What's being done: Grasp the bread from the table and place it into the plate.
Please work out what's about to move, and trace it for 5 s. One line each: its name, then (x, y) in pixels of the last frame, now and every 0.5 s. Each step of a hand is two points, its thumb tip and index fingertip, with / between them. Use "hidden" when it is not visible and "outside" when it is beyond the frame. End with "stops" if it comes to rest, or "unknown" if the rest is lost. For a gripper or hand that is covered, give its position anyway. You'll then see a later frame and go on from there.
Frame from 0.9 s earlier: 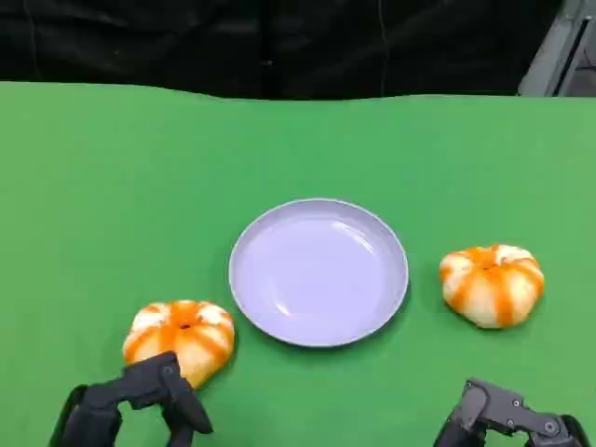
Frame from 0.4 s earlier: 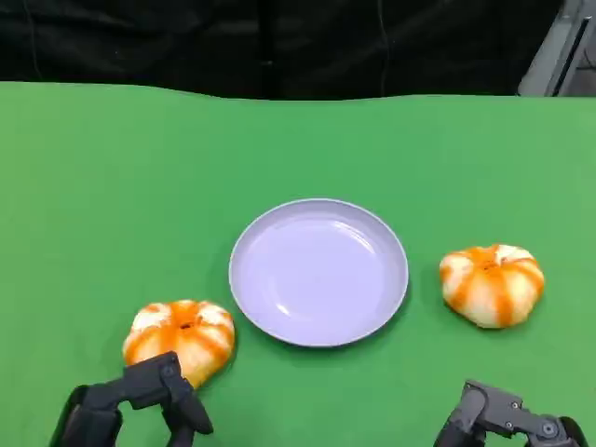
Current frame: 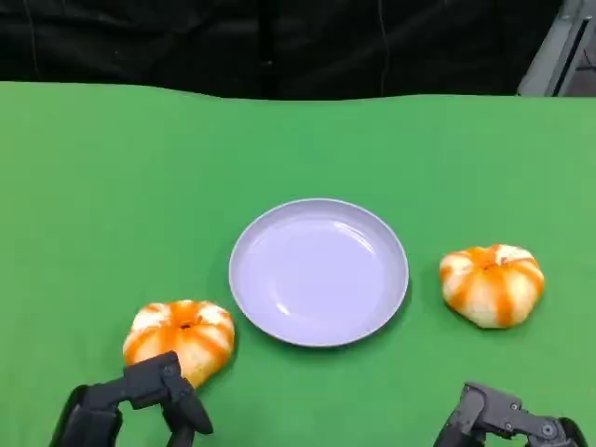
orange striped bread: (179, 346) (179, 346) (179, 346) (179, 346) (181, 346) (175, 344) (170, 345) (183, 339) (226, 299) (277, 284) (326, 298)
left robot hand: (187, 424)/(210, 431) (189, 422)/(213, 429) (221, 431)/(231, 358) (217, 436)/(223, 309) (217, 408)/(230, 290) (213, 387)/(225, 299) (209, 369)/(220, 309) (218, 361)/(234, 310) (252, 325)/(276, 286) (285, 309)/(323, 257) (307, 317)/(366, 231)
right robot hand: (456, 445)/(433, 445) (454, 445)/(431, 445) (454, 445)/(430, 445) (449, 445)/(426, 445) (444, 445)/(419, 445) (446, 445)/(421, 445) (447, 445)/(422, 445) (445, 445)/(420, 445) (443, 445)/(417, 445) (439, 445)/(413, 445) (434, 445)/(406, 445)

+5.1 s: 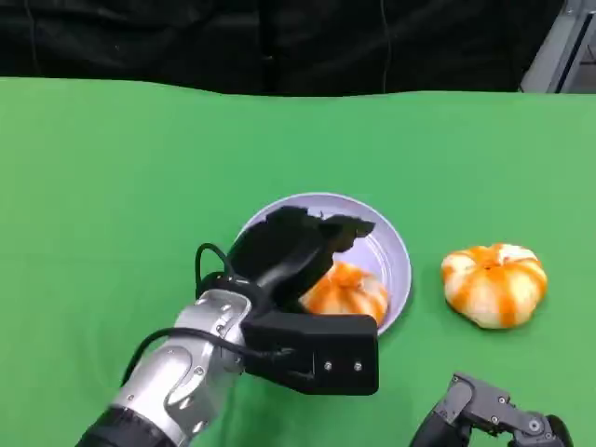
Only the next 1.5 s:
left robot hand: (312, 318)/(374, 225) (293, 342)/(335, 236) (271, 353)/(273, 227) (217, 382)/(236, 336)
right robot hand: (433, 445)/(405, 445) (426, 445)/(399, 445) (426, 445)/(399, 445) (449, 445)/(423, 445)

